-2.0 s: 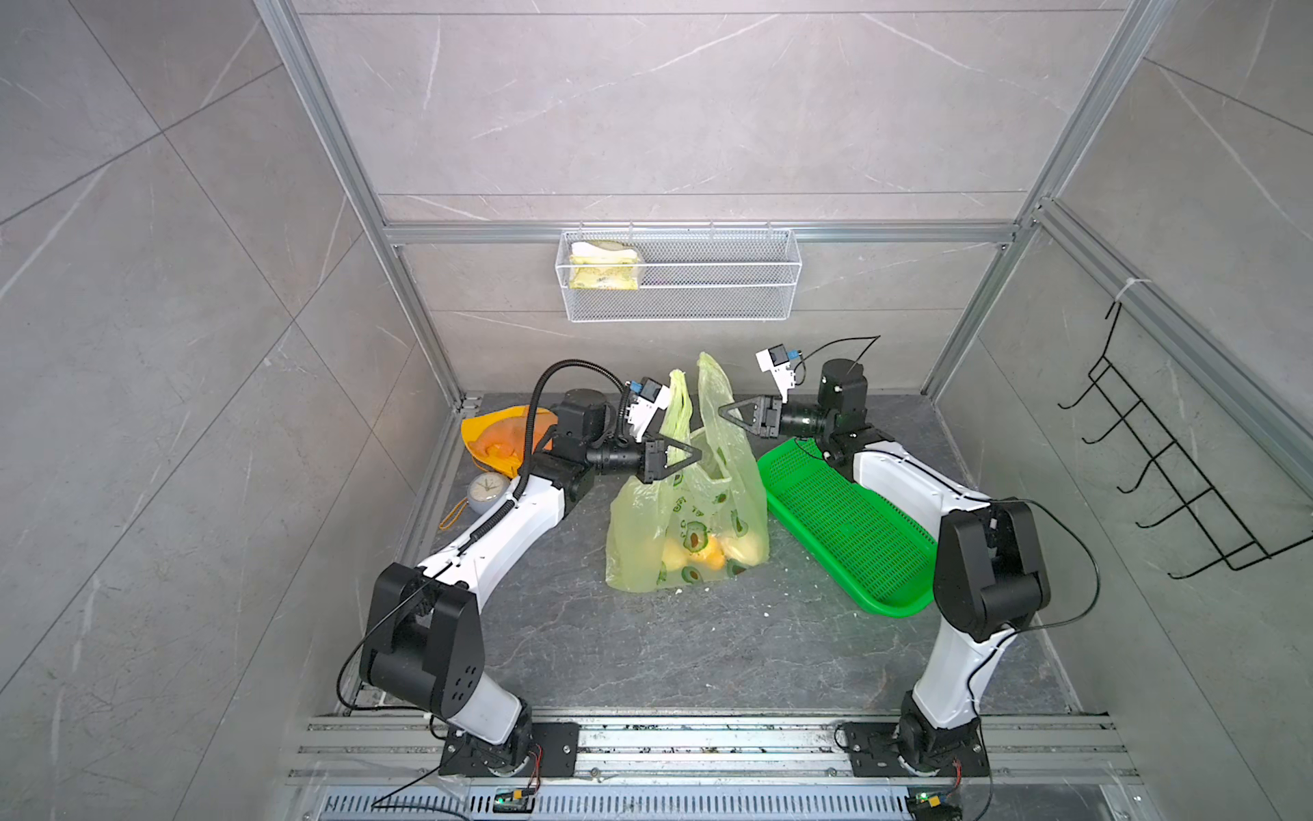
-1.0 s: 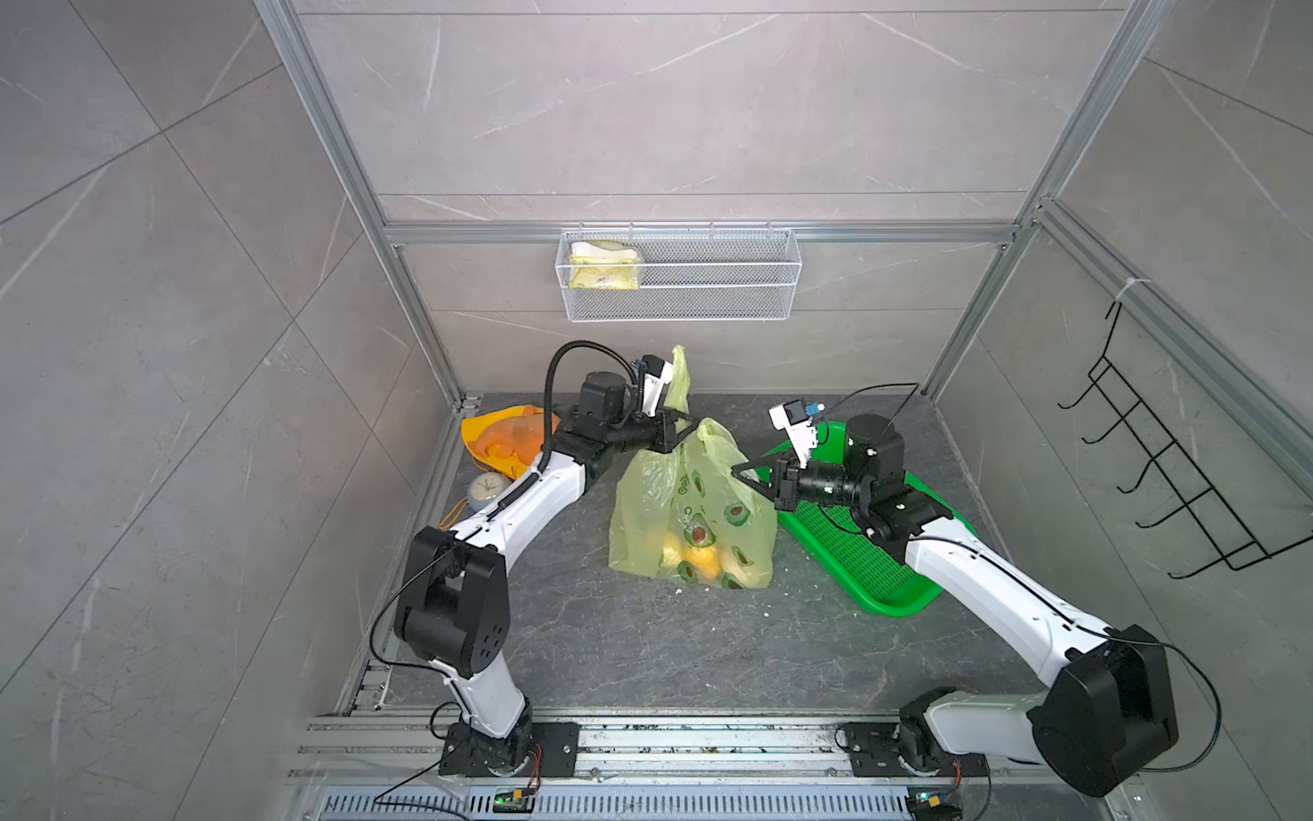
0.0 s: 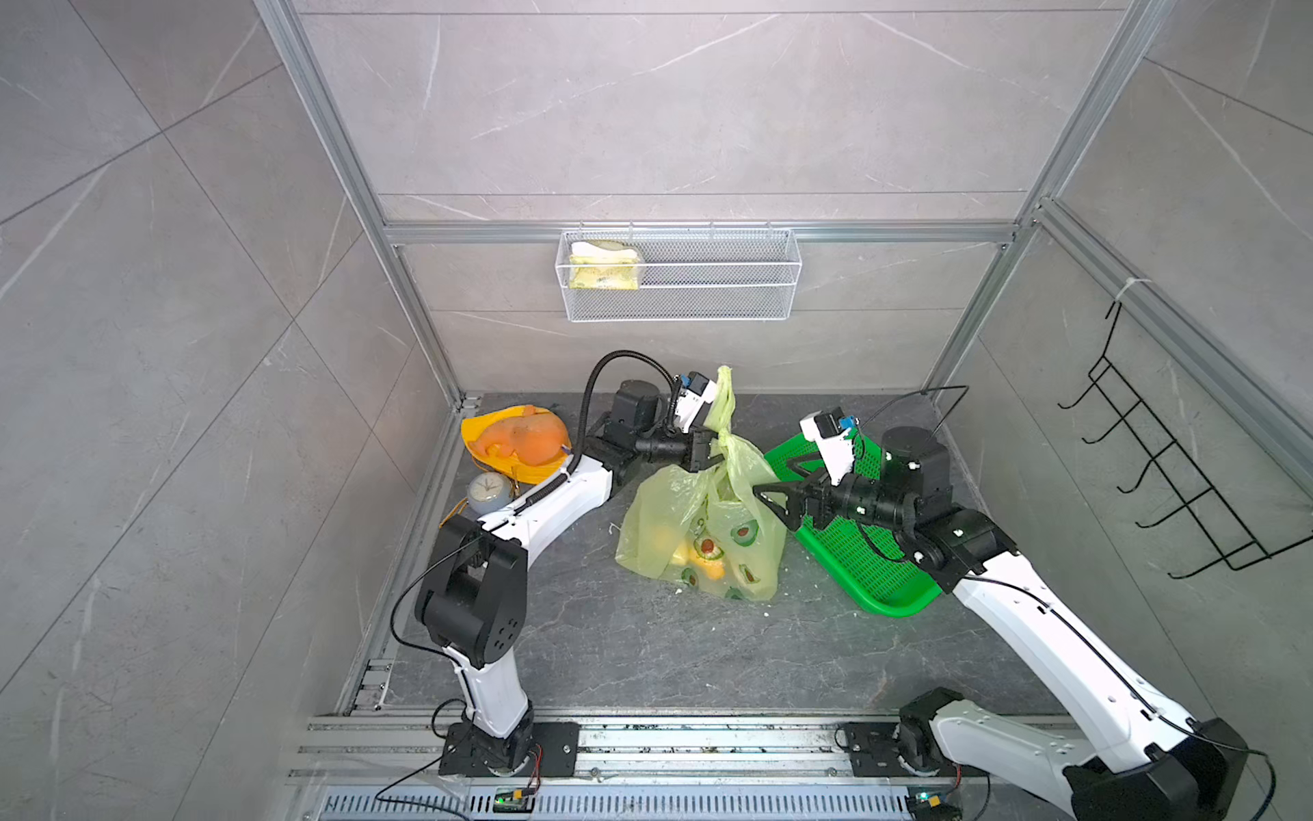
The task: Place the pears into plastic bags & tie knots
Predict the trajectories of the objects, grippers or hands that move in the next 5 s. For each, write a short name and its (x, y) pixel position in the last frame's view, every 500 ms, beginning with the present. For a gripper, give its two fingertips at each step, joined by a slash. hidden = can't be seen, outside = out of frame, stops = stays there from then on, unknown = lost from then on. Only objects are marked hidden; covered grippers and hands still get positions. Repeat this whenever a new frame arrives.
robot's right gripper: (754, 489)/(786, 463) (745, 490)/(778, 466) (727, 479)/(747, 461) (736, 469)/(748, 457) (754, 485)/(772, 463) (747, 502)/(775, 474) (743, 479)/(781, 458) (751, 459)/(785, 442) (756, 442)/(786, 429) (775, 428)/(809, 415) (762, 417)/(787, 403)

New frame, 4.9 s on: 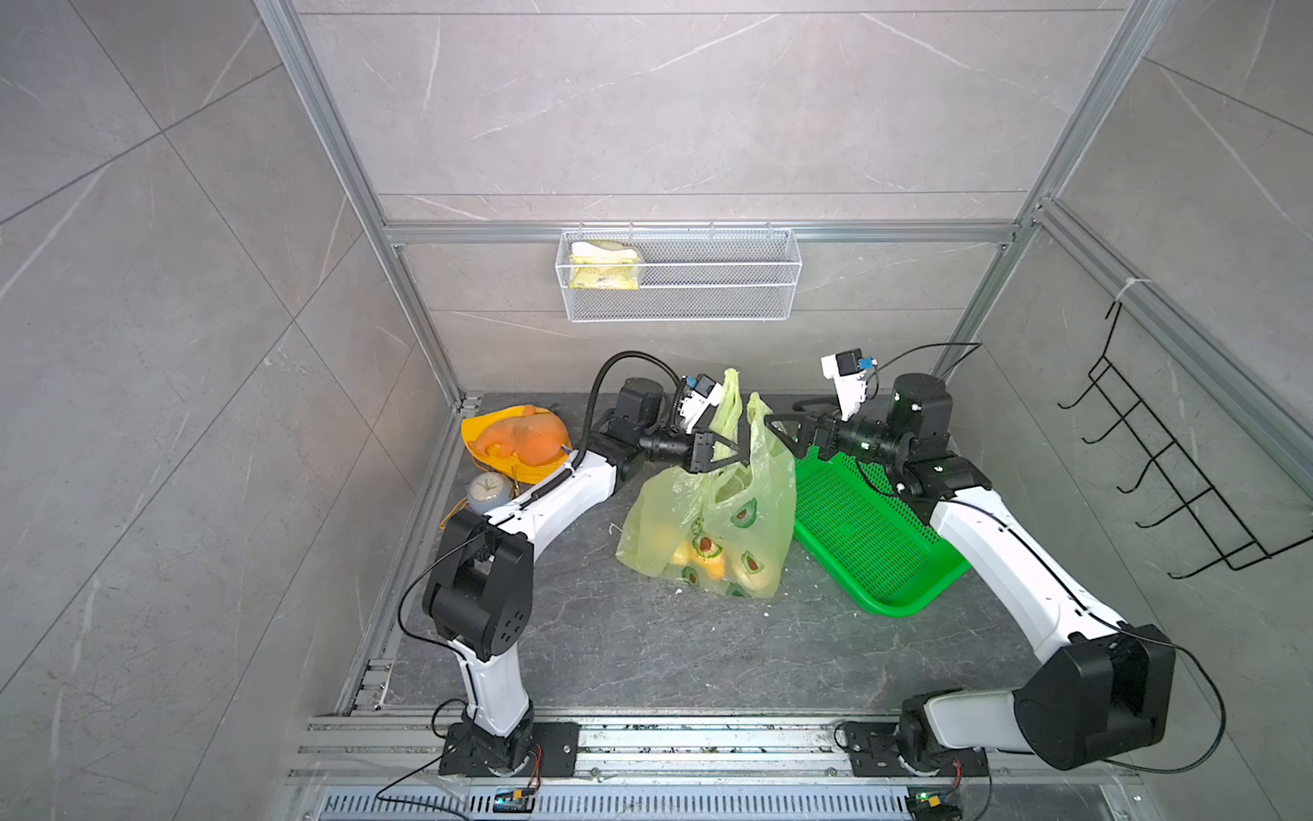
yellow-green plastic bag with pears: (716, 511) (714, 511) (716, 511) (717, 511) (714, 514) (708, 515) (701, 516) (694, 522) (688, 527) stops
robot's left gripper: (746, 456)/(746, 456) (747, 455)/(747, 456) (748, 456)/(748, 456) (751, 457)/(752, 457) (704, 446)/(705, 446) (721, 458)/(722, 459) (678, 464)/(693, 474) (663, 470)/(678, 480) (653, 477)/(666, 490) (656, 455)/(668, 464) (646, 440)/(663, 446)
robot's right gripper: (765, 419)/(793, 405) (755, 419)/(771, 407) (759, 442)/(775, 430) (745, 439)/(750, 436) (772, 447)/(773, 447) (727, 448)/(728, 447) (727, 462)/(728, 461) (707, 484)/(708, 483) (693, 490)/(693, 488) (675, 517)/(676, 516) (651, 501)/(652, 500)

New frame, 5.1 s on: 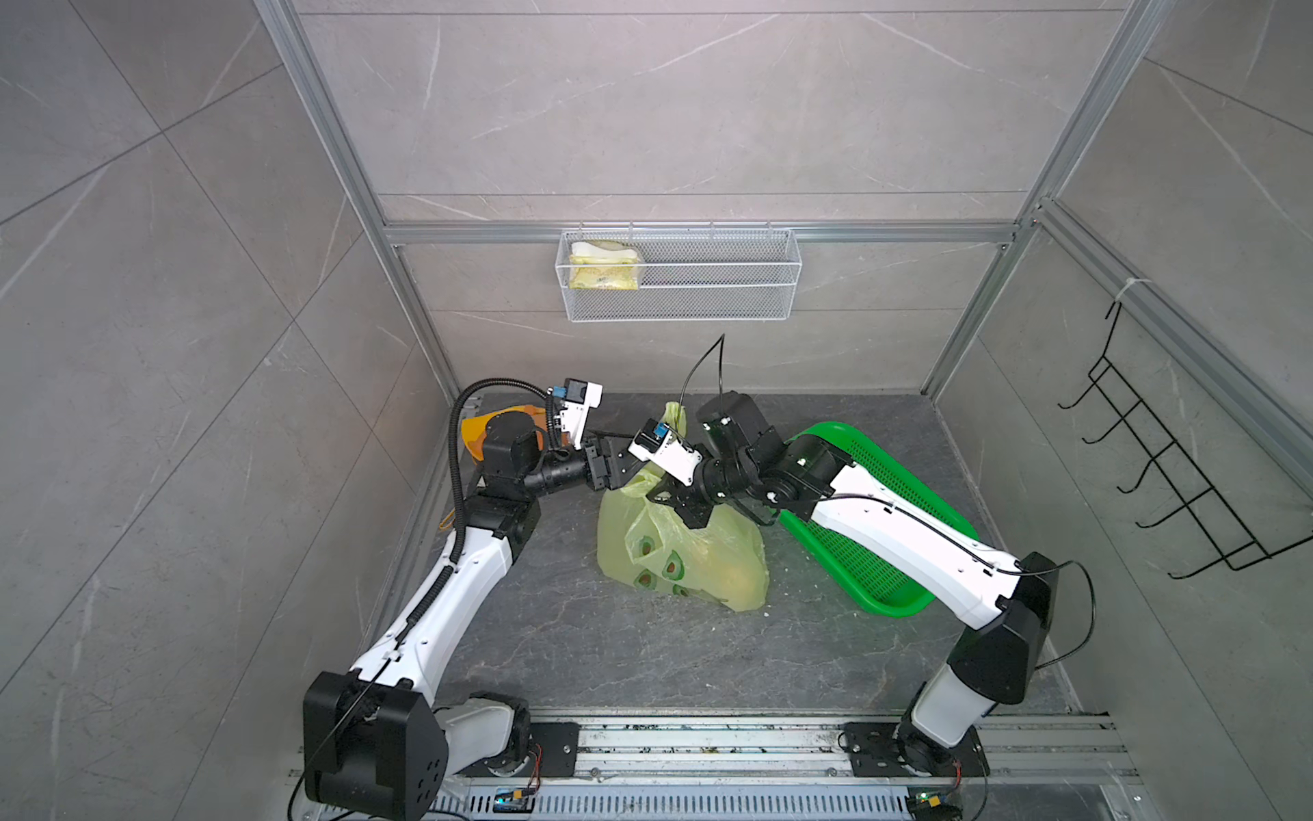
robot's left gripper: (640, 442)/(658, 448) (623, 462)/(643, 473) (639, 463)/(661, 473) (657, 456)/(673, 463) (676, 449)/(677, 449) (676, 446)/(676, 446) (680, 448)/(682, 449) (660, 441)/(680, 458) (693, 452)/(709, 468) (713, 453)/(713, 453) (714, 454)/(714, 454)
robot's right gripper: (650, 497)/(651, 496) (664, 483)/(665, 481) (665, 482)/(666, 481) (671, 478)/(672, 477) (682, 500)/(699, 476) (701, 468)/(732, 441) (695, 439)/(696, 438) (699, 444)/(699, 443) (698, 446)/(699, 446) (721, 467)/(744, 442) (710, 492)/(750, 464)

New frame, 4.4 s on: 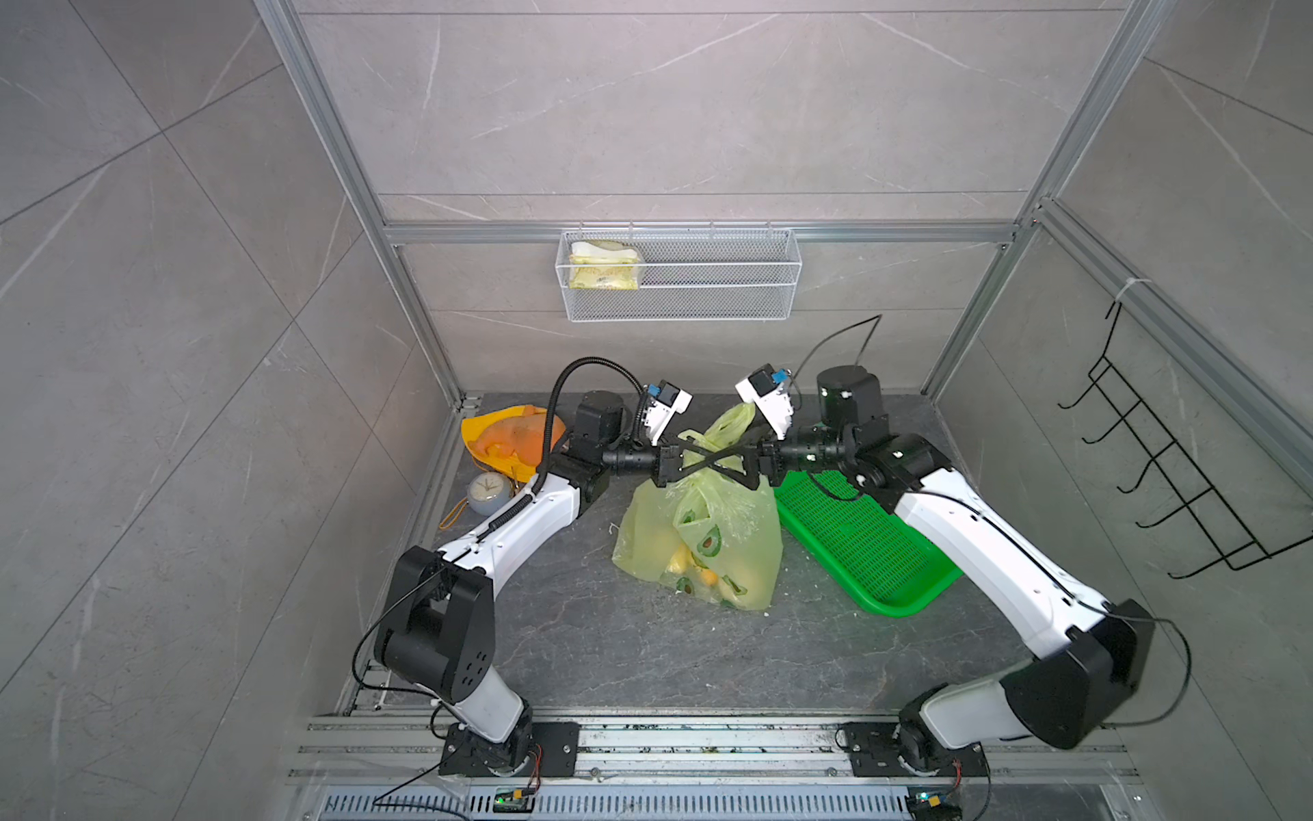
robot's right gripper: (707, 461)/(724, 440) (711, 493)/(750, 464) (733, 468)/(743, 462) (725, 463)/(753, 449) (724, 478)/(750, 461) (731, 456)/(745, 449) (727, 407)/(767, 389) (726, 404)/(727, 403) (724, 503)/(725, 502) (714, 493)/(715, 492) (715, 493)/(716, 492)

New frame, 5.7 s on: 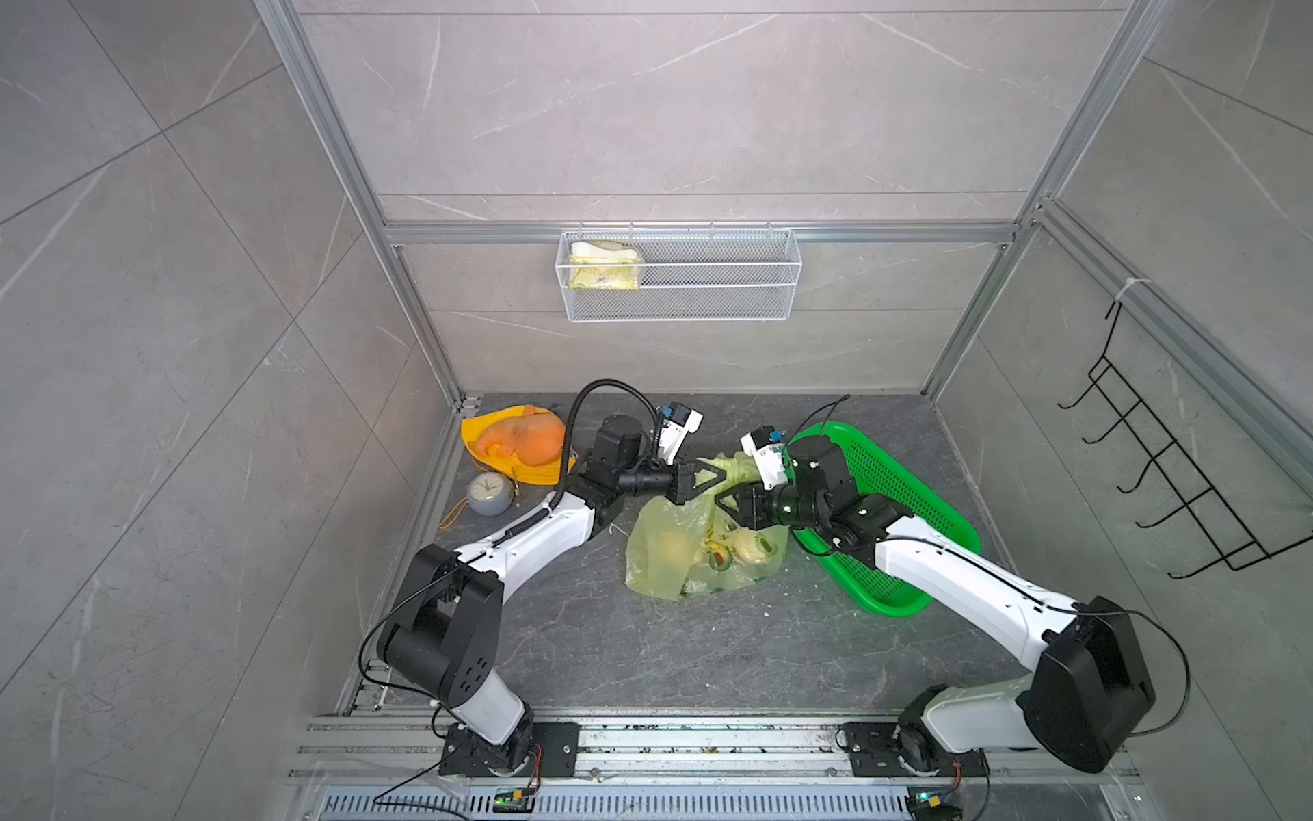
yellow-green plastic bag with pears: (704, 527) (704, 532) (704, 532) (704, 532) (693, 519) (684, 508) (698, 520) (711, 531) stops
robot's left gripper: (725, 477)/(726, 477) (707, 474)/(707, 474) (712, 473)/(712, 474) (712, 475)/(712, 475) (717, 482)/(717, 483) (688, 485)/(709, 499) (685, 482)/(703, 486) (718, 514)/(735, 520) (675, 466)/(696, 471) (700, 462)/(714, 464) (720, 468)/(723, 468)
robot's right gripper: (716, 499)/(730, 496) (727, 488)/(747, 502) (701, 477)/(715, 501) (698, 465)/(713, 489) (694, 446)/(703, 467) (708, 456)/(708, 456) (709, 463)/(709, 466) (713, 459)/(713, 460) stops

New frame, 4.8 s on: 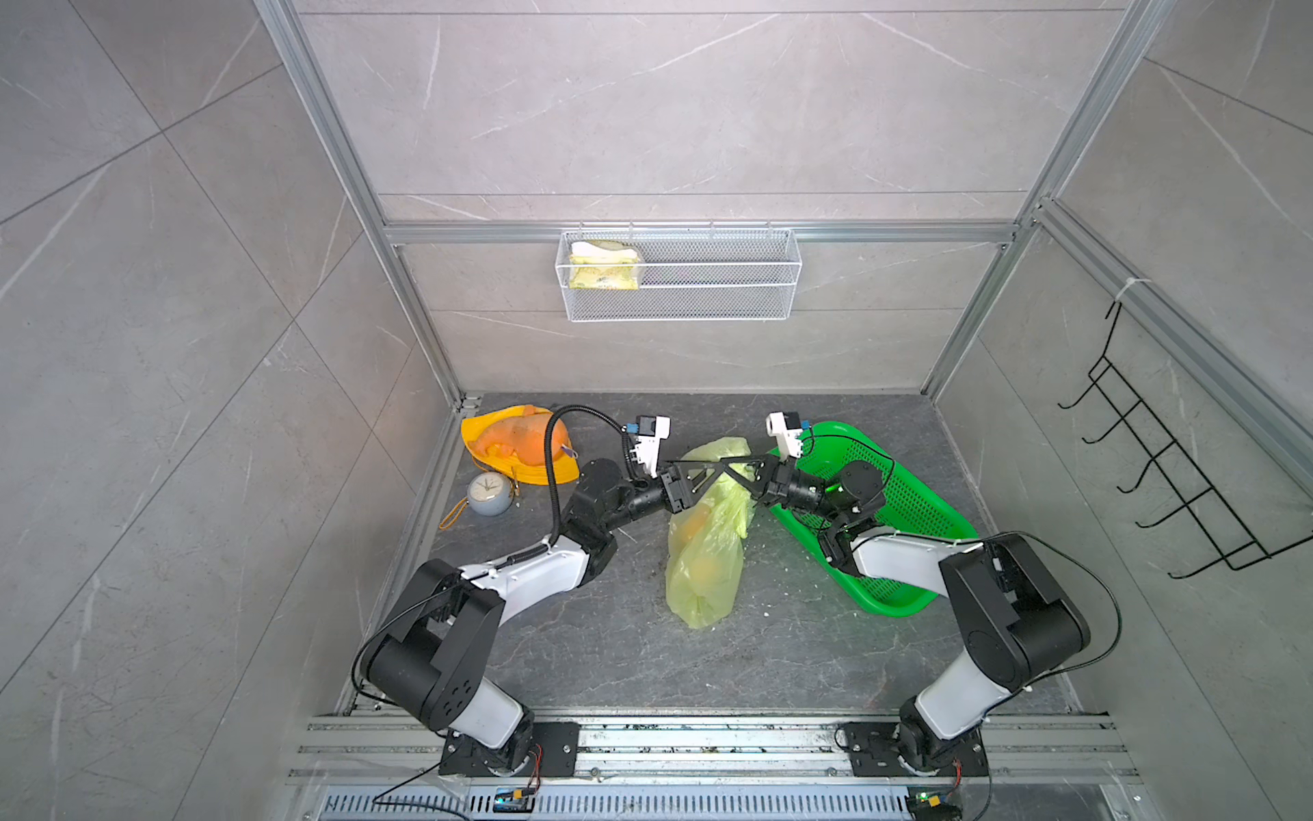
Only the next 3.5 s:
robot's left gripper: (714, 467)/(723, 468) (719, 463)/(719, 463) (711, 463)/(711, 463) (711, 463)/(711, 463) (705, 461)/(705, 461) (637, 492)/(637, 492) (559, 457)/(599, 446) (489, 534)/(540, 524)
robot's right gripper: (720, 463)/(720, 463) (730, 454)/(725, 462) (764, 486)/(760, 496) (732, 505)/(735, 510) (745, 508)/(745, 508) (794, 516)/(795, 516) (834, 444)/(870, 466) (862, 505)/(915, 519)

